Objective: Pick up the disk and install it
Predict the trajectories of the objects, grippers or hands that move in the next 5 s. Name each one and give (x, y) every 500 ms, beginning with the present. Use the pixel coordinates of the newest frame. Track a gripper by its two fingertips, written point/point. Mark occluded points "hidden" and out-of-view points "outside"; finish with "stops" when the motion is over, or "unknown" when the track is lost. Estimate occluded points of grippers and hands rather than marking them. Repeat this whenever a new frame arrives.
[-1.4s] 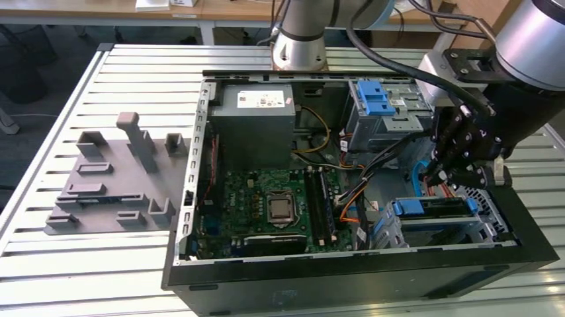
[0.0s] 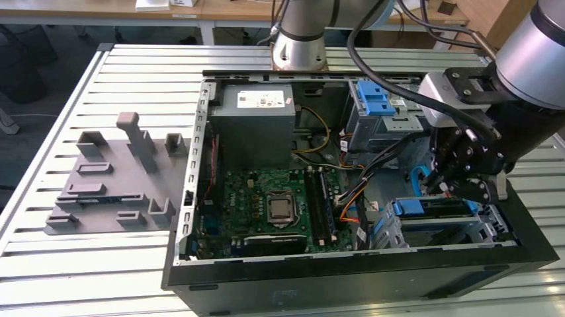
gripper: (433, 185)/(435, 189) (433, 188)/(435, 192) (433, 190)/(435, 194) (434, 192)/(435, 196) (434, 193)/(436, 197) stops

